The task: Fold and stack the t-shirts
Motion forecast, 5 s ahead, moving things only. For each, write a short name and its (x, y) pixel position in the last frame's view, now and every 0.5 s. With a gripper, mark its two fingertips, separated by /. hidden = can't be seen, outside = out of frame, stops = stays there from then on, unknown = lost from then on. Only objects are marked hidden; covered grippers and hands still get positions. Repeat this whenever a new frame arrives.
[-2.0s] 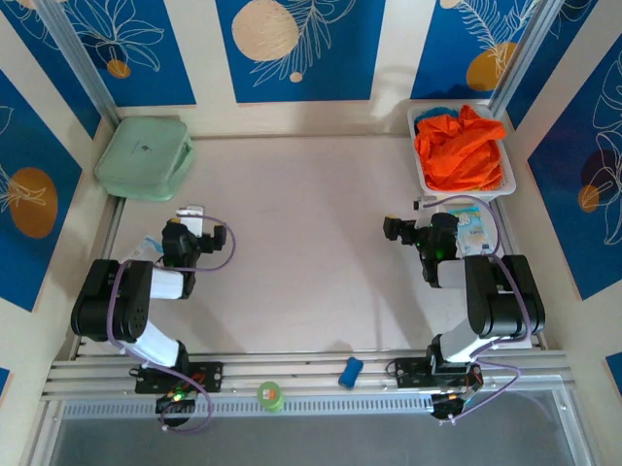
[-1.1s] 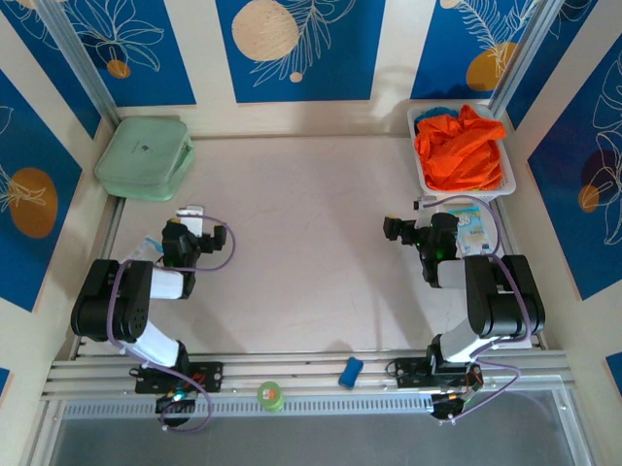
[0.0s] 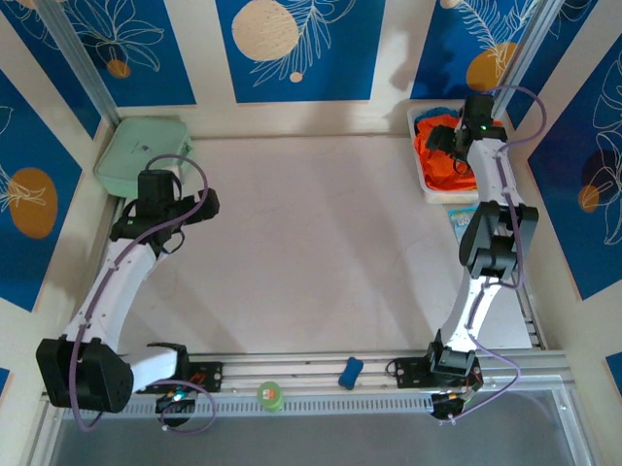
orange t-shirt: (459, 150) (459, 150) (454, 147) (427, 151) (361, 210) (342, 232) (337, 236) (336, 236) (336, 235) (331, 240) (324, 248)
robot's left gripper: (176, 208)/(210, 199) (183, 211)/(217, 203) (183, 203)/(218, 196) (177, 197)/(214, 189) (153, 195)/(194, 186) (155, 209)/(195, 199) (231, 249)/(265, 248) (280, 252)/(311, 262) (285, 240)/(285, 240) (274, 233)/(274, 233) (263, 255)/(264, 255)
robot's right gripper: (436, 144)/(463, 154) (445, 155)/(453, 157) (459, 141)/(459, 141) (407, 118)/(407, 118) (295, 214)/(295, 214) (278, 254)/(292, 250) (339, 228)/(356, 230) (339, 220)/(360, 224) (348, 229)/(366, 233) (318, 196)/(342, 202) (316, 201)/(340, 205)

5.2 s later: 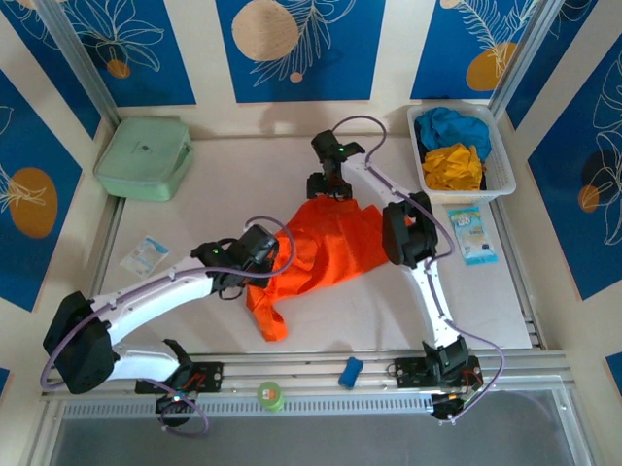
orange t-shirt: (322, 251) (316, 255) (312, 256) (295, 243) (259, 220) (226, 212) (270, 229) (307, 243) stops
robot's left gripper: (258, 268)/(258, 268) (248, 279)/(248, 279) (230, 264)/(230, 264) (220, 215)/(220, 215) (191, 153)/(191, 153) (194, 99)/(194, 99) (309, 121)/(309, 121) (330, 159)/(354, 173) (258, 152)/(298, 162) (229, 286)/(254, 288) (237, 292)/(268, 292)
robot's right gripper: (317, 197)/(340, 196) (329, 193)/(329, 193) (360, 168)/(360, 168) (376, 204)/(376, 204) (331, 227)/(332, 227) (306, 230)/(306, 229) (348, 227)/(348, 227) (412, 259)/(412, 259) (388, 248)/(413, 257) (348, 279)/(375, 282) (334, 274)/(356, 276)

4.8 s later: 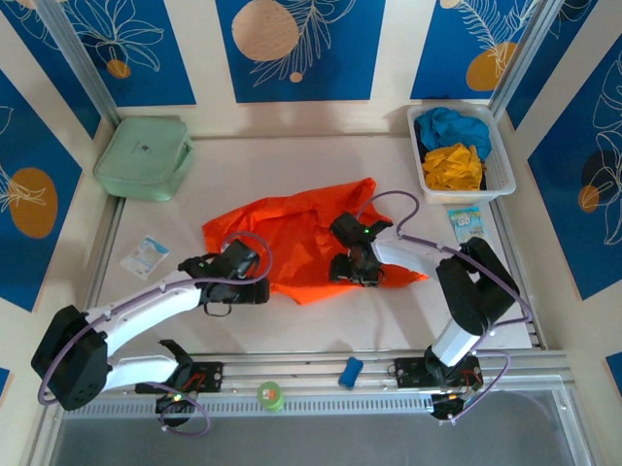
orange t-shirt: (309, 243) (309, 243) (311, 240) (319, 224) (324, 215) (329, 209) (331, 205) (330, 204) (329, 202) (323, 211) (313, 235)
robot's left gripper: (231, 292)/(262, 292) (243, 289)/(262, 290) (243, 257)/(243, 257) (259, 232)/(260, 232) (259, 195)/(274, 203) (260, 206)/(285, 214) (298, 252)/(319, 256) (296, 242)/(305, 243) (287, 230)/(287, 230) (257, 246)/(257, 246) (253, 268)/(253, 268)
robot's right gripper: (339, 279)/(364, 282) (341, 271)/(343, 271) (343, 260)/(343, 260) (359, 234)/(359, 234) (362, 211)/(362, 211) (353, 209)/(375, 213) (375, 224)/(399, 230) (384, 238)/(408, 245) (387, 246)/(404, 253) (394, 245)/(394, 245) (413, 266)/(413, 266)

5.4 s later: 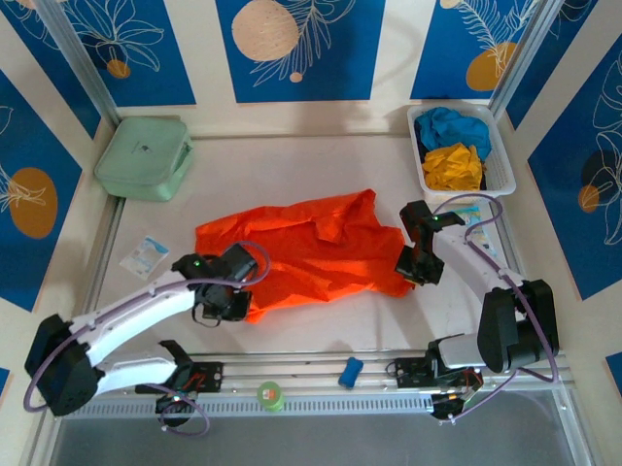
orange t-shirt: (305, 254) (306, 259) (306, 260) (307, 259) (316, 249) (319, 243) (319, 242) (319, 242) (319, 242) (317, 242) (323, 250)
robot's left gripper: (237, 314)/(238, 314) (231, 300)/(266, 299) (245, 271)/(275, 268) (252, 274)/(271, 272) (259, 268)/(269, 267) (260, 261)/(272, 261) (234, 246)/(265, 245) (208, 239)/(236, 231) (208, 216)/(233, 207) (223, 207)/(224, 206) (213, 187)/(214, 187)
robot's right gripper: (415, 280)/(415, 280) (393, 260)/(415, 266) (332, 231)/(353, 232) (332, 235)/(332, 235) (331, 169)/(331, 169) (338, 160)/(339, 160) (329, 149)/(347, 155) (348, 196)/(366, 199) (352, 229)/(366, 231) (363, 240)/(370, 242) (382, 260)/(383, 261)

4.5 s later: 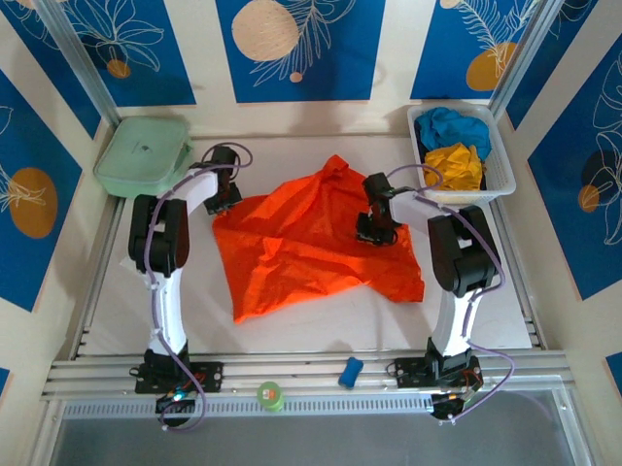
orange t-shirt: (317, 242) (323, 250) (315, 247) (312, 246) (312, 246) (314, 244) (313, 238) (312, 234) (312, 234) (312, 234) (317, 229)
robot's left gripper: (223, 207)/(225, 207) (213, 188)/(214, 188) (201, 182)/(226, 174) (235, 204)/(261, 201) (246, 259)/(271, 258) (251, 272)/(271, 271) (251, 273)/(269, 272) (246, 261)/(270, 262) (263, 221)/(286, 223) (256, 227)/(275, 228) (256, 231)/(273, 232)
robot's right gripper: (363, 240)/(370, 242) (382, 260)/(383, 261) (359, 186)/(376, 189) (353, 184)/(365, 185) (350, 178)/(359, 180) (356, 166)/(356, 166) (348, 126)/(349, 126) (357, 142)/(373, 136) (347, 152)/(367, 149) (347, 172)/(352, 172) (380, 153)/(380, 153)

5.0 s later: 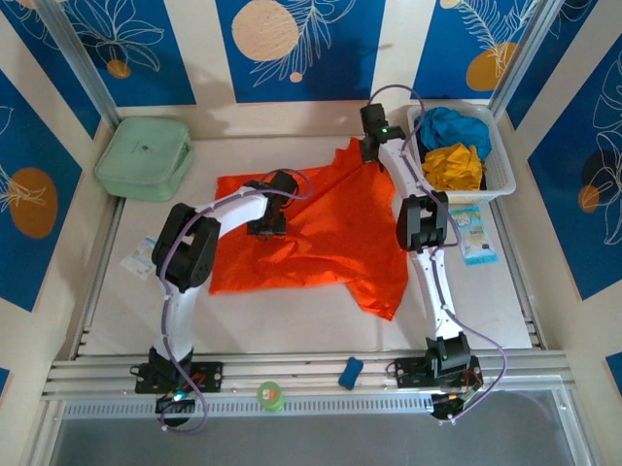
orange t-shirt: (317, 229) (320, 226) (319, 226) (317, 223) (315, 218) (313, 214) stops
robot's left gripper: (256, 231)/(273, 232) (248, 216)/(276, 218) (203, 261)/(231, 257) (212, 284)/(231, 277) (226, 278)/(226, 278) (218, 243)/(219, 242) (222, 216)/(255, 216) (220, 239)/(243, 238) (219, 221)/(240, 218) (227, 214)/(244, 211) (235, 211)/(240, 210)
robot's right gripper: (381, 152)/(381, 152) (383, 157)/(403, 154) (390, 221)/(411, 224) (359, 291)/(378, 292) (364, 297)/(364, 297) (376, 261)/(377, 261) (371, 223)/(371, 223) (371, 224)/(371, 224) (371, 226)/(371, 226) (370, 230)/(370, 230) (370, 233)/(370, 233)

